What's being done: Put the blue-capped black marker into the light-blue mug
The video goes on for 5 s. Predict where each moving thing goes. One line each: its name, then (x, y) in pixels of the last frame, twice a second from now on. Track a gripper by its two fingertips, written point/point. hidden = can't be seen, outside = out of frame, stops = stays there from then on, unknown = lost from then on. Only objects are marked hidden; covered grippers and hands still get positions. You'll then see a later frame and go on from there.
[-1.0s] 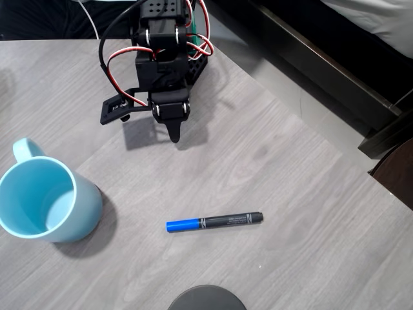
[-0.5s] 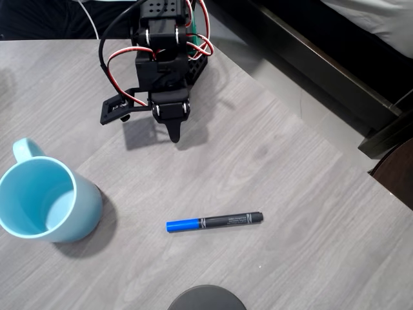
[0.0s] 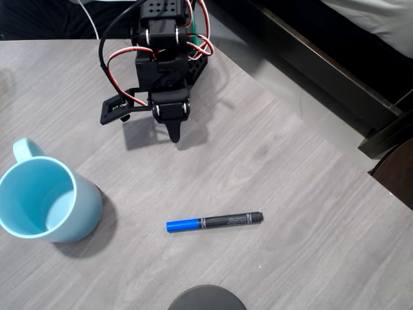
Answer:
blue-capped black marker: (215, 222) (215, 222) (215, 222) (215, 222) (215, 222) (215, 222) (215, 220) (213, 214) (195, 214) (143, 213) (41, 208)
gripper: (175, 140)/(175, 140) (175, 140)/(175, 140) (173, 140)/(173, 140) (159, 149)/(159, 149) (161, 158)/(161, 167) (192, 194)/(192, 210) (215, 203)/(217, 220) (215, 210)/(216, 220) (206, 212)/(206, 219) (147, 212)/(143, 219) (39, 205)/(28, 207)

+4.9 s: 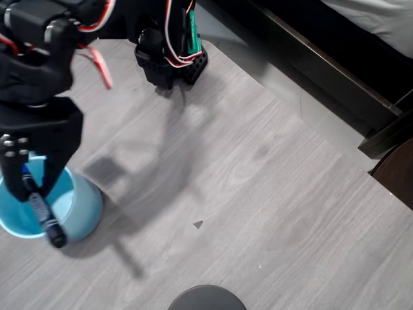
blue-capped black marker: (39, 203) (45, 226) (40, 225) (48, 212) (52, 207) stops
gripper: (43, 199)/(32, 202) (53, 230)/(42, 231) (51, 229)/(40, 230) (59, 234)/(41, 236) (78, 229)/(73, 230) (162, 171)/(162, 171) (172, 151)/(172, 151) (177, 151)/(177, 151) (177, 140)/(177, 140) stops

